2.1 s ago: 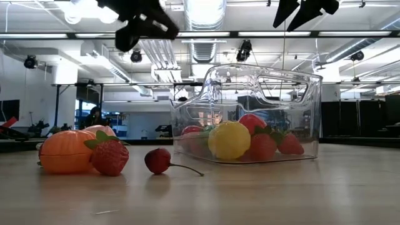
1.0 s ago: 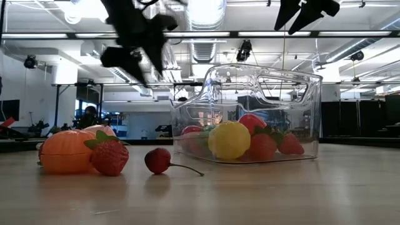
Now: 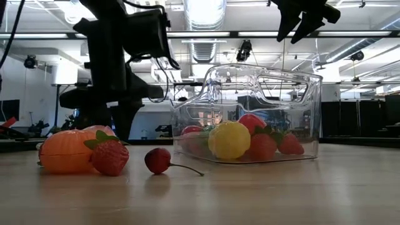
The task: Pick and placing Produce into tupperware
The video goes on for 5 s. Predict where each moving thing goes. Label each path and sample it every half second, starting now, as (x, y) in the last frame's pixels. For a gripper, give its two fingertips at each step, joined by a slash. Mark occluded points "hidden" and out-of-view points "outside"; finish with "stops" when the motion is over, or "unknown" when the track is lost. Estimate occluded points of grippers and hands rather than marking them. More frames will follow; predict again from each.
robot's left gripper: (112, 146)/(123, 146) (111, 155)/(123, 155) (115, 156)/(116, 156) (158, 69)/(158, 69) (206, 67)/(210, 61) (145, 81)/(157, 67) (92, 97)/(106, 90) (90, 134)/(112, 129) (95, 158)/(113, 155) (106, 156)/(112, 156) (172, 70)/(176, 68)
robot's right gripper: (278, 42)/(291, 43) (279, 42)/(291, 44) (279, 42)/(291, 44) (279, 43)/(291, 44) (279, 43)/(292, 45) (279, 44)/(292, 45) (278, 45)/(291, 46) (278, 45)/(291, 46) (278, 45)/(291, 46) (279, 47)/(292, 48) (280, 50)/(293, 50)

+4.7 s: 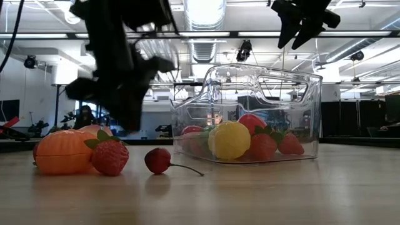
robot's left gripper: (130, 131)/(136, 130) (202, 44)/(205, 40) (204, 65)/(215, 52) (102, 81)/(101, 70) (80, 114)/(71, 108) (86, 137)/(74, 136) (84, 147)/(70, 148) (69, 152)/(54, 153) (69, 155)/(63, 155) (66, 151)/(61, 151) (143, 54)/(143, 51)

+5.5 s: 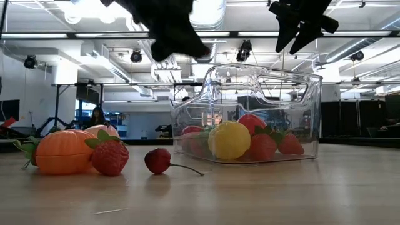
peach: (101, 142) (101, 142) (101, 142) (101, 142) (101, 142) (101, 142) (101, 142) (100, 143) (100, 143) (113, 142) (119, 142)
robot's left gripper: (203, 53)/(204, 49) (222, 71)/(227, 62) (185, 59)/(190, 46) (120, 53)/(113, 35) (101, 97)/(77, 88) (110, 121)/(83, 118) (113, 129)/(82, 128) (110, 137)/(79, 137) (111, 140)/(81, 143) (123, 138)/(97, 145) (128, 137)/(102, 147)
robot's right gripper: (277, 52)/(290, 54) (278, 53)/(290, 55) (279, 55)/(291, 56) (282, 60)/(293, 60) (284, 65)/(295, 64) stops

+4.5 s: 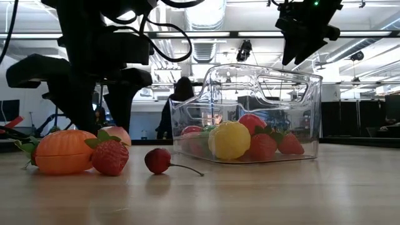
peach: (113, 142) (119, 142) (125, 142) (126, 142) (139, 106) (189, 69) (210, 94) (211, 122) stops
robot's left gripper: (123, 138)/(97, 145) (128, 137)/(102, 147) (134, 135)/(112, 145) (132, 137)/(113, 146) (145, 100)/(131, 106) (198, 43)/(200, 37) (213, 62)/(224, 49) (172, 56)/(173, 42) (170, 57)/(174, 45) (165, 57)/(175, 39) (164, 57)/(172, 40)
robot's right gripper: (284, 65)/(295, 64) (284, 65)/(295, 65) (284, 65)/(296, 65) (284, 65)/(296, 65) (284, 66)/(296, 66) (284, 65)/(296, 66) (285, 67)/(297, 67) (288, 68)/(298, 67) (289, 69)/(298, 67) (291, 70)/(300, 70) (292, 71)/(302, 72)

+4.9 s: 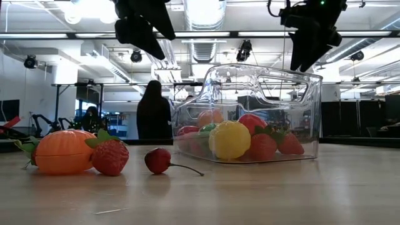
robot's left gripper: (164, 56)/(174, 36) (152, 65)/(152, 56) (149, 71)/(145, 64) (141, 81)/(129, 79) (138, 78)/(118, 75) (140, 72)/(115, 49) (169, 99)/(165, 74) (169, 128)/(165, 117) (159, 147)/(148, 148) (163, 164)/(155, 170) (165, 165)/(159, 171)
robot's right gripper: (293, 71)/(301, 72) (289, 70)/(302, 72) (283, 67)/(299, 72) (284, 69)/(302, 75) (292, 79)/(308, 83) (285, 71)/(299, 73) (277, 53)/(288, 53) (285, 55)/(294, 54) stops

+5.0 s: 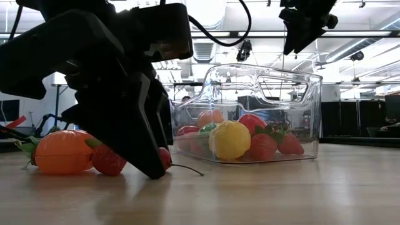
red cherry with stem: (159, 160) (173, 125) (188, 91) (199, 63) hidden hidden hidden hidden hidden hidden hidden
red strawberry with leaves: (108, 156) (107, 155) (105, 155) (104, 154) (104, 154) (104, 154) (104, 154) (104, 154) (104, 154) (109, 120) (173, 46)
orange toy tangerine: (66, 152) (62, 152) (58, 152) (55, 152) (55, 152) (55, 152) (55, 152) (55, 152) (55, 152) (51, 152) (50, 152)
robot's left gripper: (165, 165)/(159, 171) (143, 154)/(140, 155) (165, 42)/(165, 40) (209, 61)/(213, 55) (177, 64)/(181, 52) (103, 77)/(80, 55) (119, 120)/(97, 112) (121, 140)/(99, 137) (117, 159)/(96, 162) (112, 154)/(100, 156) (180, 52)/(179, 49)

